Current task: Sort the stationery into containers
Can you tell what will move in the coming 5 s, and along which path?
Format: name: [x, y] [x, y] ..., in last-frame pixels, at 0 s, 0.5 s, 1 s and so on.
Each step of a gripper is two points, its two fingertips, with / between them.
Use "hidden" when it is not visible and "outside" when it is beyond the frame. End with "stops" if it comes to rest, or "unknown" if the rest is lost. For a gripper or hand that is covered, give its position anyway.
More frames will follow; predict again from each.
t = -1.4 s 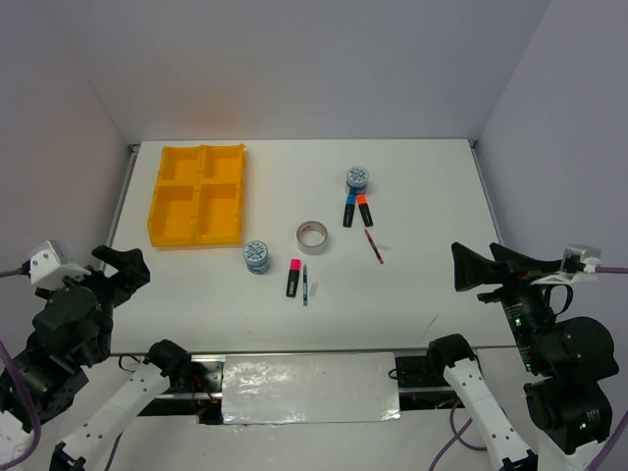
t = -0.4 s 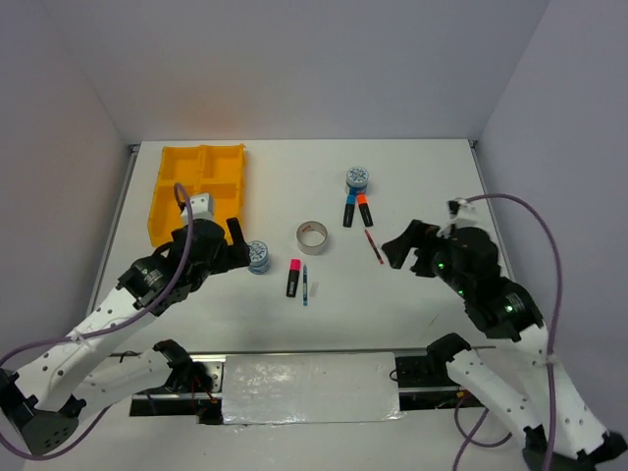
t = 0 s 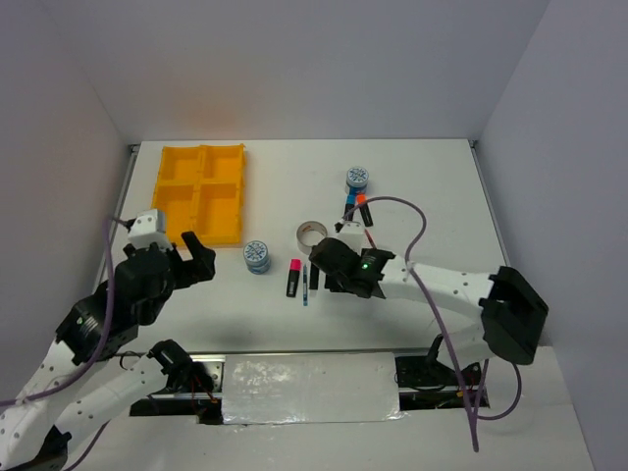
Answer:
clear pen cap: [314, 289] hidden hidden hidden hidden hidden hidden hidden [333, 268] stops
robot's right gripper: [316, 280]/[349, 281] [305, 278]/[330, 281] [307, 281]/[327, 283] [310, 284]/[324, 285] [310, 287]/[323, 287] [315, 294]/[320, 292] [325, 290]/[327, 288] [347, 278]/[349, 276] [348, 277]/[349, 275] [347, 280]/[347, 279] [346, 285]/[348, 257]

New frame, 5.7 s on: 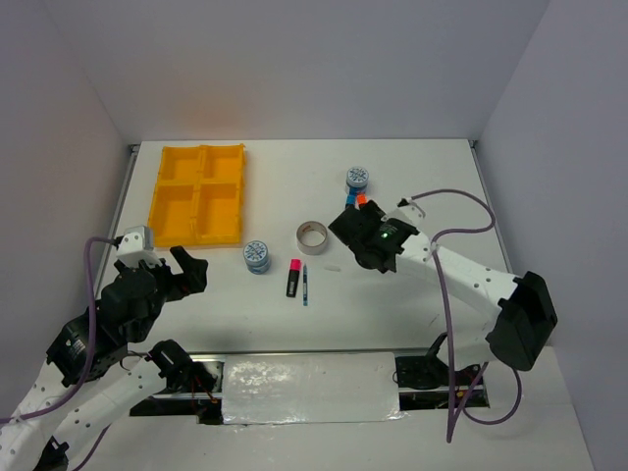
robot's left gripper: [170, 267]/[206, 260] [170, 267]/[205, 261] [171, 267]/[206, 262] [173, 267]/[208, 262] [173, 267]/[208, 263] [175, 267]/[209, 264] [175, 267]/[210, 264] [197, 267]/[232, 267] [276, 285]/[307, 290] [296, 282]/[325, 288] [296, 283]/[320, 287]
robot's right gripper: [357, 228]/[381, 252] [335, 239]/[351, 263] [335, 249]/[349, 269] [336, 258]/[347, 274] [333, 264]/[342, 277] [336, 268]/[340, 274] [344, 269]/[345, 272] [361, 257]/[363, 259] [394, 239]/[397, 240] [402, 252]/[406, 253] [401, 256]/[404, 256]

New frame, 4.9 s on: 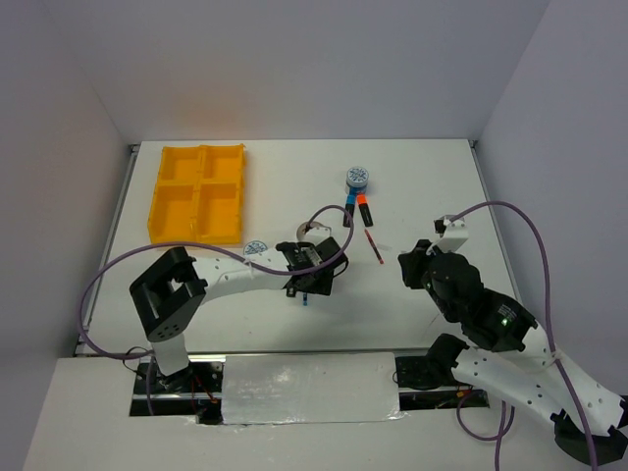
blue pen: [305, 285] [305, 285] [305, 285] [310, 285] [316, 284] [328, 287] stops
clear pen cap: hidden hidden hidden hidden hidden [361, 237] [349, 241] [347, 245] stops
robot's left gripper: [296, 283]/[321, 287] [299, 286]/[319, 289] [299, 289]/[315, 291] [307, 290]/[310, 290] [307, 293]/[310, 294] [323, 295]/[326, 296] [334, 294]/[336, 296] stops
robot's right gripper: [401, 255]/[405, 255] [400, 257]/[403, 257] [396, 259]/[399, 259] [394, 258]/[397, 258] [386, 257]/[389, 257] [368, 232]/[370, 233] [349, 235]/[350, 235] [348, 240]/[349, 239] [347, 241]/[348, 240] stops

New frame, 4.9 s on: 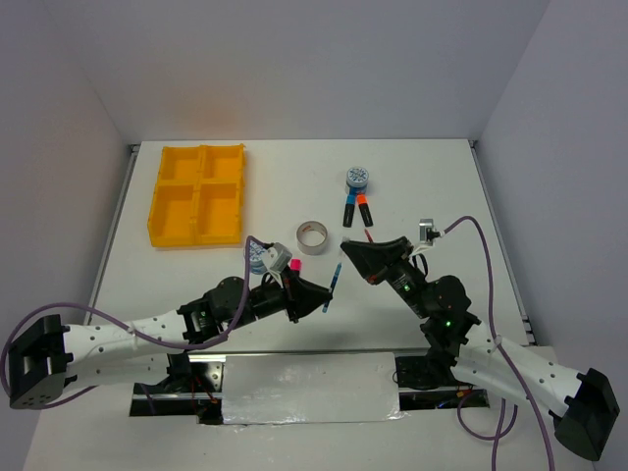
blue pen: [332, 287] [332, 286] [333, 285] [333, 285] [334, 284] [335, 283] [332, 283] [331, 280] [331, 277] [331, 274] [331, 271]
robot's left gripper: [330, 292]/[331, 294] [330, 292]/[331, 294] [330, 292]/[332, 293] [330, 290]/[332, 292] [331, 289]/[332, 291] [332, 287]/[333, 289] [329, 286]/[331, 288] [328, 284]/[329, 286] [328, 281]/[330, 283] [328, 277]/[330, 278] [328, 276]/[330, 278]

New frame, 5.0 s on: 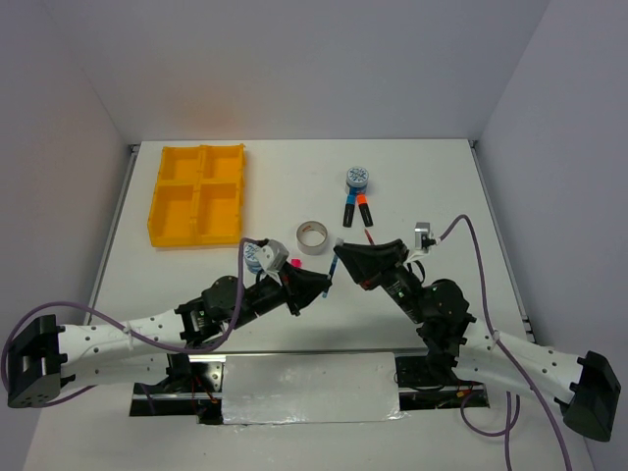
blue pen: [331, 272] [329, 260] [331, 265] [329, 268] [326, 271] [326, 277] [326, 279] [322, 279] [315, 278] [306, 277] [301, 279]
clear pen cap: [337, 247] [333, 234] [336, 237] [333, 240] [329, 243] hidden hidden hidden hidden hidden hidden
robot's left gripper: [328, 276]/[330, 278] [327, 266]/[328, 268] [330, 271]/[331, 273] [331, 269]/[340, 280] [335, 276]/[335, 277] [335, 291]/[335, 291] [333, 293]/[333, 294] [330, 287]/[330, 288] [320, 290]/[320, 290] [309, 286]/[309, 287] [307, 288]/[307, 288]
robot's right gripper: [334, 247]/[336, 244] [324, 261]/[327, 257] [325, 254]/[325, 254] [321, 259]/[322, 258] [317, 265]/[322, 256] [317, 252]/[325, 240] [318, 248]/[319, 247] [318, 248]/[319, 246] [311, 248]/[312, 247] [303, 245]/[304, 244] [300, 245]/[301, 244]

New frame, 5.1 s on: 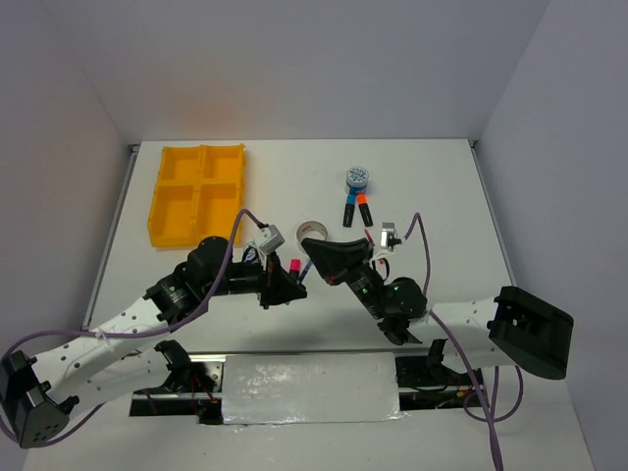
blue pen: [300, 280] [295, 281] [295, 275] [291, 273] [291, 278] [291, 281] [293, 276] [296, 270] [296, 272] [293, 275] [273, 222]
clear pen cap: hidden hidden [299, 247] [295, 249] [294, 254] [296, 257] [299, 253] [303, 244] [302, 248] [298, 251] [278, 198]
robot's left gripper: [306, 287]/[306, 288] [299, 289]/[300, 290] [303, 283]/[303, 284] [303, 284]/[303, 285] [299, 286]/[299, 287] [302, 289]/[302, 290] [301, 291]/[301, 292] [304, 278]/[305, 279] [304, 282]/[305, 283] [303, 287]/[303, 288] [243, 262]/[273, 266]
robot's right gripper: [300, 245]/[301, 244] [297, 246]/[298, 245] [280, 251]/[283, 247] [278, 281]/[288, 267] [294, 263]/[304, 247] [291, 262]/[294, 255] [290, 256]/[290, 255] [295, 244]/[296, 243] [287, 271]/[290, 265] [286, 275]/[287, 274] [287, 216]/[289, 215]

